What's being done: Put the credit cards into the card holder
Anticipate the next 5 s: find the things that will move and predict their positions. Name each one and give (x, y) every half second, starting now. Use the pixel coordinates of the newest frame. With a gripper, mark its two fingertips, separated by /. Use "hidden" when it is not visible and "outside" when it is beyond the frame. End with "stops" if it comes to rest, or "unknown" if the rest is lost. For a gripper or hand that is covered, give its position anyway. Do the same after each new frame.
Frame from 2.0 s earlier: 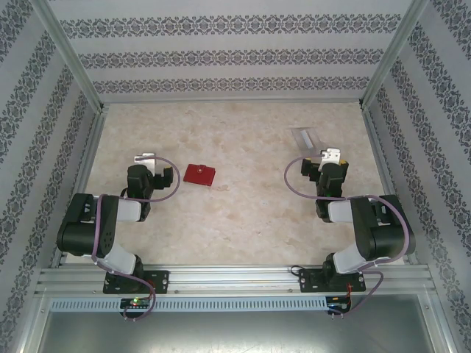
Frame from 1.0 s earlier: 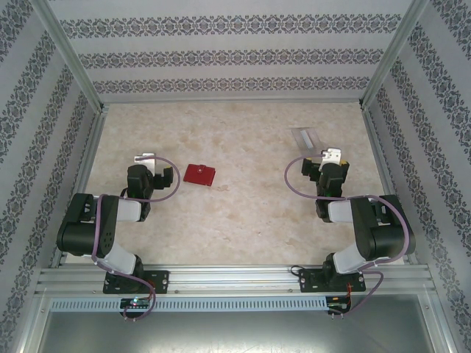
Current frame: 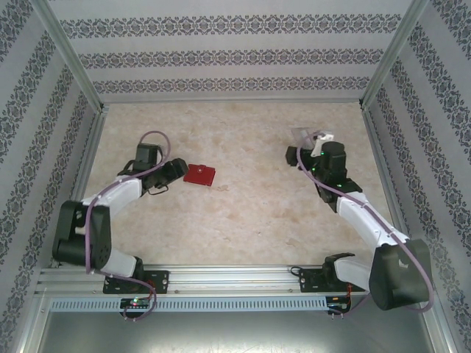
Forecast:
red card holder wallet: (199, 175) (199, 175) (208, 179) (233, 183) (240, 186) (238, 187) (234, 188) stops
robot's left gripper: (171, 176)/(185, 168) (185, 168)/(193, 165) (197, 169)/(201, 168) (226, 168)/(227, 168) (224, 171)/(236, 170) (195, 181)/(213, 179) (208, 193)/(218, 191) (221, 184)/(228, 183) (224, 183)/(233, 181) (225, 185)/(232, 183) (230, 187)/(232, 186)
robot's right gripper: (292, 148)/(312, 150) (274, 165)/(291, 165) (260, 167)/(274, 167) (255, 176)/(267, 176) (255, 186)/(267, 186) (245, 189)/(253, 189) (237, 194)/(243, 195) (239, 190)/(246, 192) (239, 189)/(245, 191) (243, 188)/(249, 190) (240, 186)/(244, 188)

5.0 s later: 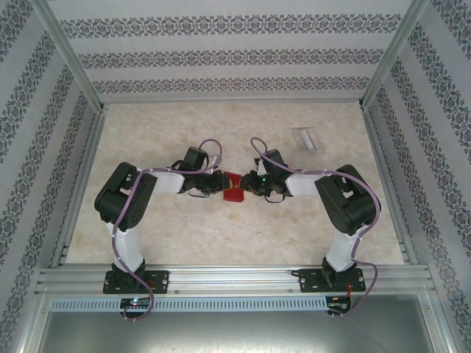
robot's left gripper: (230, 187)/(232, 187) (229, 181)/(229, 181) (230, 182)/(231, 181) (231, 180)/(231, 180) (231, 180)/(231, 179) (230, 190)/(231, 190) (225, 191)/(233, 189) (209, 193)/(222, 190) (195, 194)/(216, 191) (205, 195)/(226, 194) (204, 190)/(223, 185)
robot's right gripper: (240, 186)/(244, 188) (238, 179)/(244, 181) (232, 181)/(239, 183) (236, 180)/(239, 180) (255, 179)/(255, 179) (265, 179)/(271, 180) (278, 164)/(287, 165) (238, 182)/(250, 183) (241, 187)/(252, 188) (251, 190)/(251, 190) (237, 181)/(237, 181)

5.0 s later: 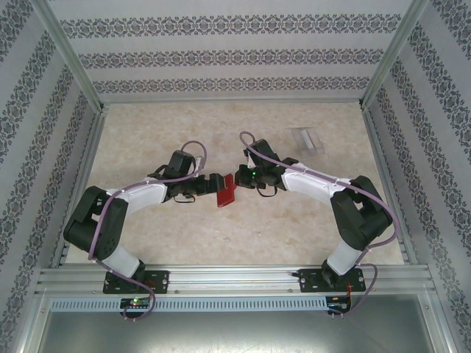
robot's left gripper: (204, 190)/(223, 185) (203, 189)/(217, 181) (202, 191)/(212, 185) (201, 193)/(212, 187) (210, 193)/(215, 191) (215, 190)/(216, 189) (219, 184)/(220, 183) (223, 183)/(224, 182) (224, 183)/(225, 183) stops
robot's right gripper: (237, 181)/(237, 181) (227, 177)/(227, 177) (235, 179)/(235, 179) (254, 184)/(254, 184) (257, 187)/(257, 187) (255, 188)/(255, 188) (246, 191)/(246, 191) (246, 191)/(246, 191) (246, 191)/(246, 191) (246, 189)/(249, 190) (253, 181)/(259, 184)

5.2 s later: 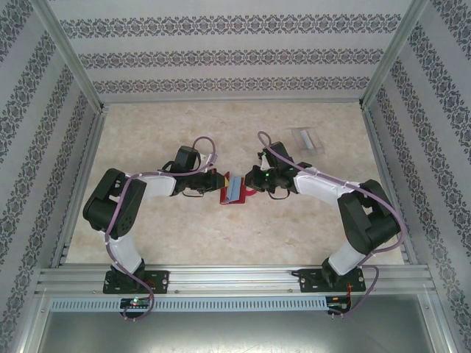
robot's right gripper: (245, 184)/(246, 184) (235, 188)/(236, 188) (234, 187)/(236, 188) (234, 188)/(235, 188) (233, 188)/(234, 188) (234, 188)/(235, 188) (239, 188)/(241, 189) (249, 183)/(253, 186) (237, 188)/(237, 188) stops

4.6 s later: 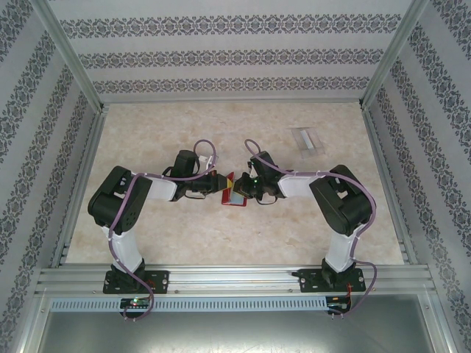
robot's left gripper: (231, 185)/(231, 185) (231, 185)/(231, 185) (230, 186)/(231, 185) (230, 186)/(231, 185) (230, 186)/(231, 185) (230, 186)/(232, 185) (231, 185)/(231, 185) (229, 185)/(230, 185) (229, 185)/(229, 185) (229, 185)/(229, 184) (221, 185)/(224, 183)
robot's right gripper: (234, 190)/(235, 191) (234, 190)/(235, 191) (234, 190)/(234, 191) (233, 191)/(234, 191) (233, 190)/(234, 191) (233, 191)/(234, 191) (233, 190)/(234, 191) (240, 187)/(243, 189) (243, 183)/(246, 184) (238, 189)/(239, 189) (226, 186)/(231, 188)

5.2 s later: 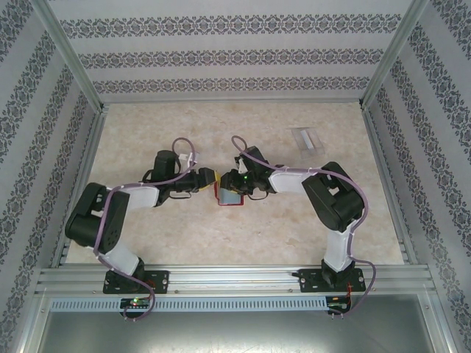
red card holder wallet: (229, 190) (220, 194) (218, 197) (216, 199) stops
robot's left gripper: (213, 182)/(219, 178) (183, 182)/(189, 176) (178, 190)/(185, 182) (178, 194)/(185, 185) (183, 194)/(191, 187) (184, 196)/(192, 189) (178, 196)/(188, 189) (178, 195)/(187, 188) (176, 188)/(188, 181) (173, 184)/(195, 177) (168, 185)/(191, 179)
robot's right gripper: (221, 186)/(227, 189) (213, 191)/(225, 191) (210, 199)/(225, 194) (209, 200)/(229, 193) (208, 199)/(228, 192) (211, 202)/(229, 194) (208, 208)/(228, 197) (208, 199)/(231, 188) (250, 160)/(275, 158) (299, 143)/(323, 146) (304, 137)/(326, 136)

